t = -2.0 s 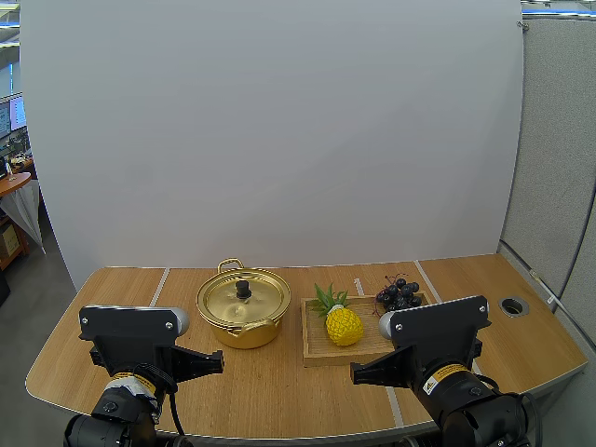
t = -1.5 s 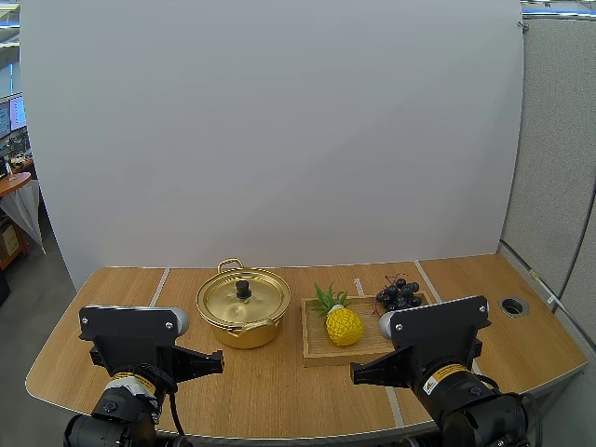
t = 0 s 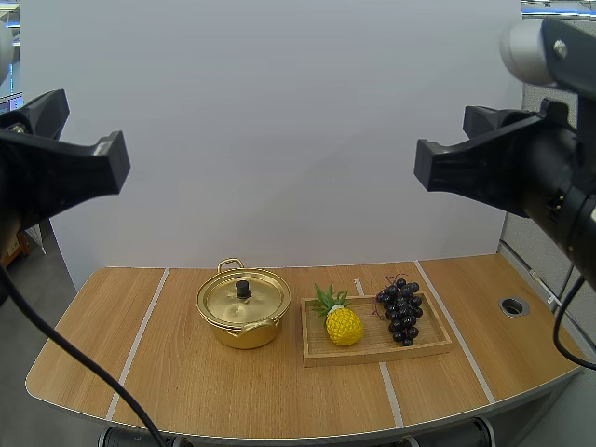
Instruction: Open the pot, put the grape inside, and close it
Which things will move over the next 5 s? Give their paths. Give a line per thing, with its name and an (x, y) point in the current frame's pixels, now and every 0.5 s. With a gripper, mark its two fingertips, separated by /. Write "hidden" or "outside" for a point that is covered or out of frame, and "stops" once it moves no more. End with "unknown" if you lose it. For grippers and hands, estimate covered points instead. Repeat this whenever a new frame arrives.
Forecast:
robot's left gripper: (57, 91)/(57, 91) (93, 141)/(93, 141) (125, 183)/(125, 183) (108, 217)/(170, 228) (158, 220)/(213, 245) (198, 228)/(239, 252) (217, 246)/(249, 265) (225, 255)/(254, 273) (237, 257)/(264, 275) (238, 269)/(265, 287) (245, 274)/(256, 281)
robot's right gripper: (480, 114)/(480, 114) (462, 151)/(462, 151) (430, 209)/(430, 209) (397, 224)/(458, 219) (397, 230)/(458, 224) (397, 233)/(458, 227) stops

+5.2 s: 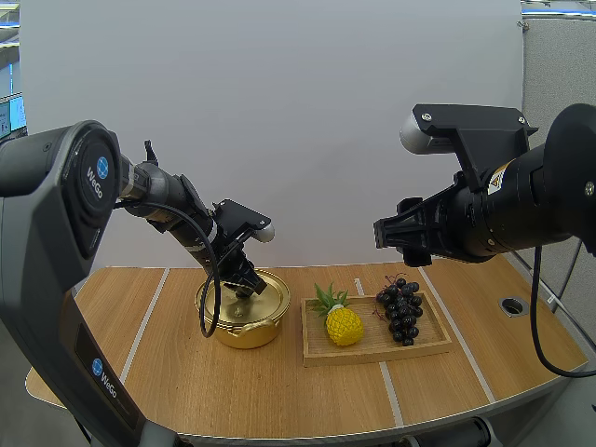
gold pot lid with black knob: (242, 296) (231, 208) (209, 70) (189, 0) hidden hidden hidden hidden hidden hidden hidden
robot's left gripper: (245, 275)/(255, 281) (237, 187)/(248, 194) (218, 43)/(233, 52) outside outside stops
robot's right gripper: (402, 233)/(463, 227) (402, 233)/(463, 227) (402, 233)/(463, 227) (402, 233)/(463, 227) (416, 239)/(474, 234) (398, 251)/(450, 246) (393, 255)/(441, 251) (406, 268)/(450, 271) (403, 277)/(443, 277) (395, 293)/(433, 291) (390, 290)/(426, 287)

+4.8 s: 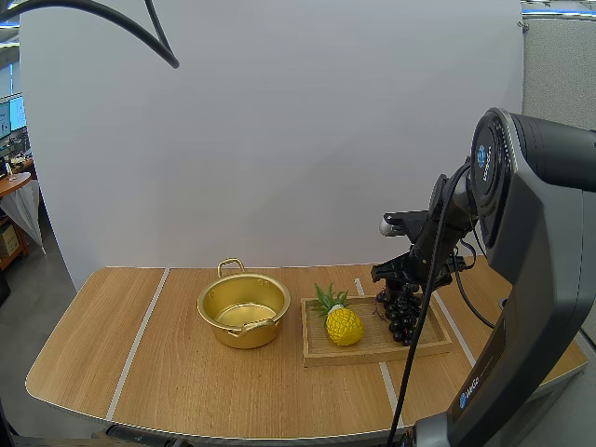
bunch of dark grapes: (400, 309) (401, 309) (402, 309) (402, 309) (407, 271) (382, 220) (298, 211) (250, 250) (244, 268) (242, 280) (241, 298)
robot's right gripper: (390, 290)/(427, 287) (388, 304)/(424, 301) (385, 310)/(421, 307) (388, 313)/(417, 310) (394, 268)/(423, 265) (372, 211)/(406, 206) (273, 207)/(306, 198) (231, 247)/(260, 238) (226, 269)/(252, 261) (227, 289)/(252, 281) (232, 308)/(255, 300)

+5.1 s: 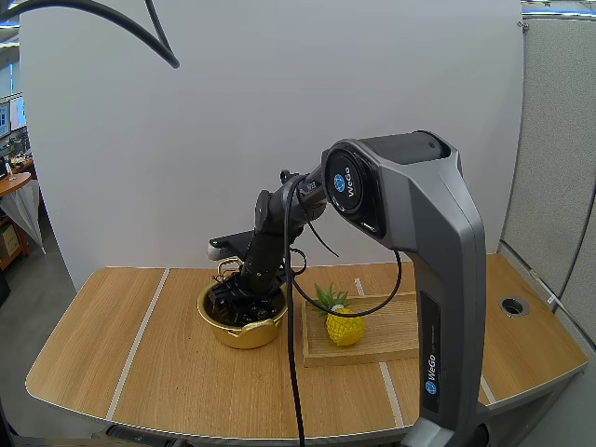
robot's left gripper: outside outside outside outside outside outside outside outside outside outside (212, 76)/(227, 87)
robot's right gripper: (233, 311)/(256, 303) (231, 314)/(262, 302) (226, 276)/(259, 263) (226, 200)/(268, 187) (274, 175)/(328, 157) (350, 277)/(404, 246) (395, 300)/(395, 299) stops

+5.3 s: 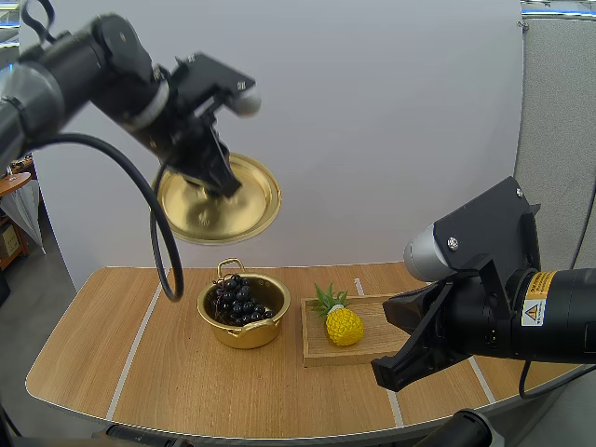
gold pot lid with black knob: (217, 198) (225, 230) (232, 261) (237, 282) (240, 289) (244, 294) stops
robot's left gripper: (219, 154)/(232, 165) (236, 225)/(246, 234) (248, 249)/(257, 258) (239, 256)/(247, 264) (243, 268)/(250, 276) (249, 271)/(256, 278) (249, 275)/(257, 282) (246, 273)/(263, 288) (246, 210)/(269, 232) (227, 54)/(267, 97) (194, 6)/(259, 58)

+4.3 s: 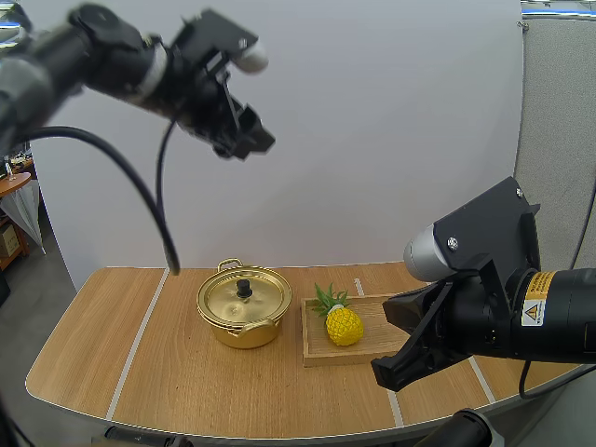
robot's left gripper: (239, 98)/(271, 132) (206, 24)/(259, 74) (176, 16)/(191, 25) (170, 86)/(170, 86) (128, 163)/(128, 163) (122, 174)/(122, 174) (156, 250)/(156, 250) (171, 291)/(171, 291) (179, 320)/(179, 320) stops
robot's right gripper: (395, 300)/(395, 300) (395, 300)/(395, 300) (394, 300)/(394, 300) (407, 294)/(407, 294) (445, 186)/(445, 186) (435, 191)/(435, 191) (408, 256)/(408, 256) (403, 308)/(403, 308) (404, 332)/(404, 332) stops

